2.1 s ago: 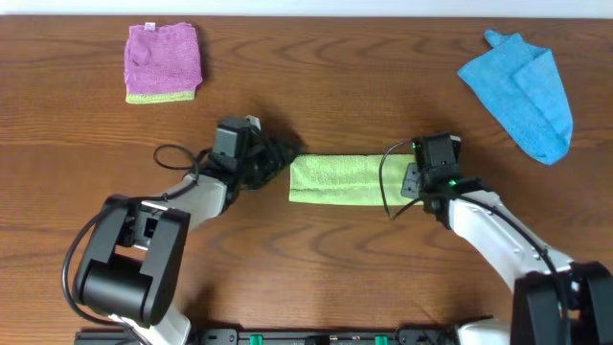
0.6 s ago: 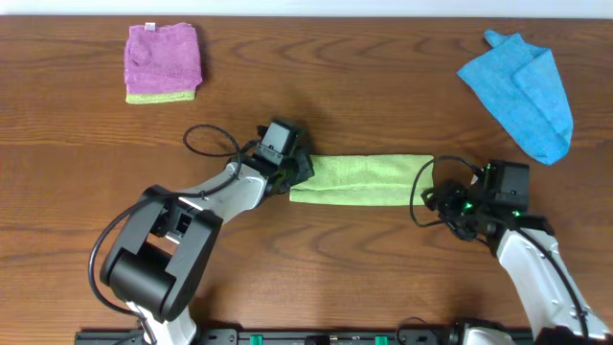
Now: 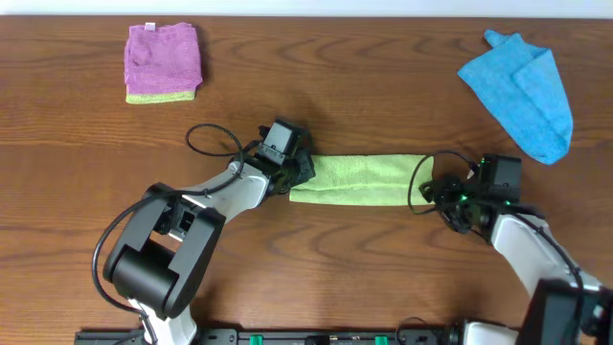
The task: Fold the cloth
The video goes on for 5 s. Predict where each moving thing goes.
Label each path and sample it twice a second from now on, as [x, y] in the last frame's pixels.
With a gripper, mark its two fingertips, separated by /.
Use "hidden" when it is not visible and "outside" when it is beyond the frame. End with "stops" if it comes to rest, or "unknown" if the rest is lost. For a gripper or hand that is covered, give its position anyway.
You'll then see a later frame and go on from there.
light green cloth: [361, 179] [361, 179] [362, 176] [357, 179] [349, 181] [338, 180] [330, 181] [326, 181] [323, 183] stops
robot's left gripper: [308, 169]/[309, 169] [309, 169]/[309, 169] [309, 169]/[310, 169] [309, 169]/[310, 169] [311, 169]/[312, 168] [310, 173]/[310, 173] [310, 153]/[311, 153] [273, 134]/[274, 134] [250, 131]/[250, 130] [245, 130]/[246, 129] [244, 129]/[245, 129]
robot's right gripper: [421, 187]/[436, 205] [416, 173]/[428, 188] [415, 173]/[415, 173] [416, 174]/[416, 174] [382, 169]/[382, 169] [356, 166]/[356, 166] [343, 163]/[343, 163] [324, 166]/[324, 166] [307, 168]/[307, 168] [299, 172]/[308, 172] [283, 180]/[307, 177]

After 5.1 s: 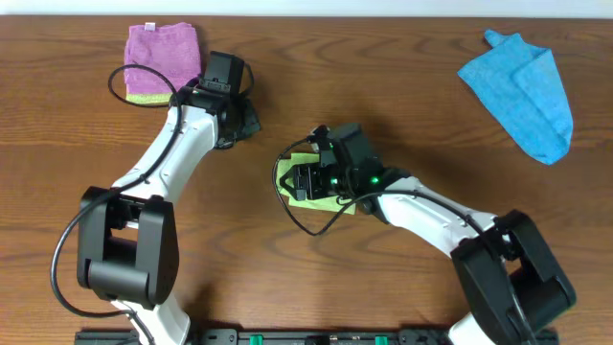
robot's left gripper: [244, 129]/[245, 128] [235, 127]/[236, 126] [229, 122]/[231, 121] [225, 130]/[247, 120] [250, 154]/[269, 144] [278, 182]/[295, 175] [279, 200]/[293, 193] [288, 197]/[302, 188] [285, 207]/[302, 195] [300, 208]/[320, 193] [297, 213]/[318, 197]
robot's right gripper: [280, 182]/[306, 179] [280, 199]/[309, 197] [276, 187]/[309, 182] [336, 171]/[377, 160] [408, 205]/[455, 199] [411, 230]/[457, 229] stops

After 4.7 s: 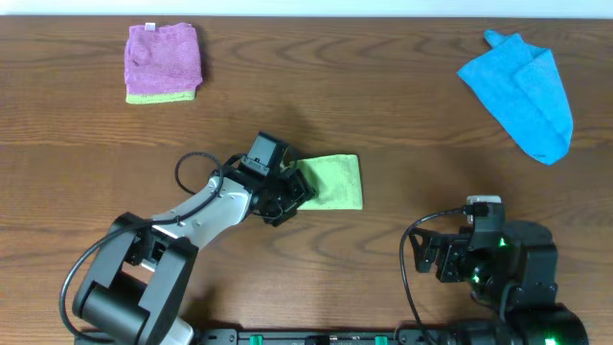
light green cloth: [325, 183] [325, 183] [325, 183] [326, 182] [330, 179] [334, 176] [337, 173] [329, 155] [289, 100] [260, 52] [236, 14]
robot's left gripper: [299, 211]/[319, 196] [298, 210]/[319, 193] [299, 208]/[323, 191] [303, 206]/[326, 190] [305, 206]/[329, 190] [305, 205]/[330, 189] [322, 192]/[323, 191] [317, 166]/[318, 166] [288, 93]/[289, 92] [253, 41]/[254, 41] outside

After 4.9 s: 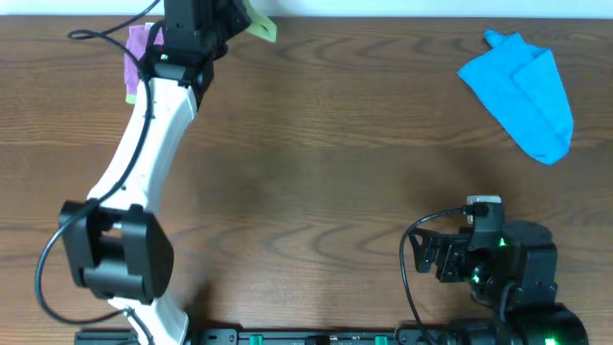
light green cloth: [242, 15] [217, 11] [192, 11] [176, 13] [161, 15] [152, 20] [155, 30] [158, 39] [159, 48] [157, 52] [157, 53]
robot's left gripper: [232, 1]/[233, 0] outside outside outside [152, 2]/[153, 1] [145, 3]/[145, 2] [154, 18]/[155, 17] [162, 42]/[162, 41] [164, 61]/[165, 61] [160, 69]/[161, 68] [144, 80]/[169, 64]

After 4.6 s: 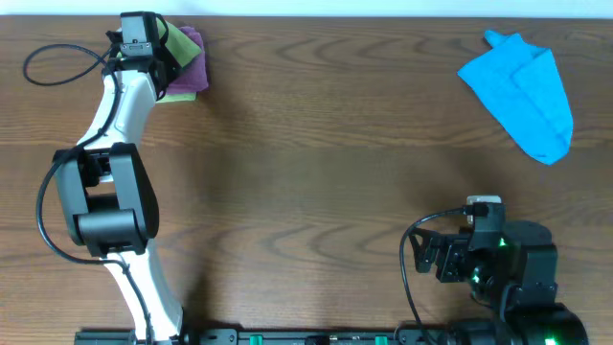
robot's left gripper: [157, 72]/[163, 68] [140, 78]/[166, 61] [122, 74]/[160, 52] [119, 47]/[157, 23] [148, 39]/[175, 12] [148, 52]/[173, 23] [147, 50]/[175, 24] [140, 54]/[181, 34] [155, 125]/[200, 108] [178, 128]/[219, 110] [149, 111]/[199, 95]

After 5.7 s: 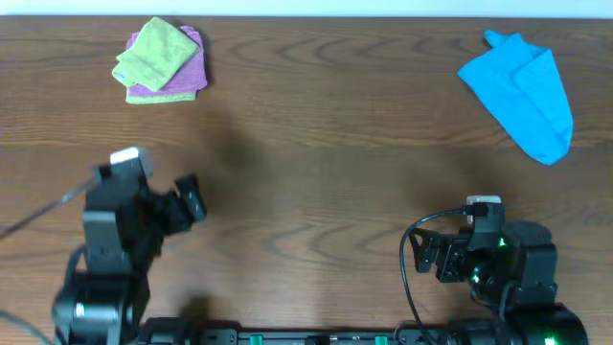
robot's left gripper: [146, 195]/[194, 184] [149, 221]/[195, 211] [149, 228]/[196, 223] [151, 238]/[197, 233] [144, 246]/[190, 238] stops

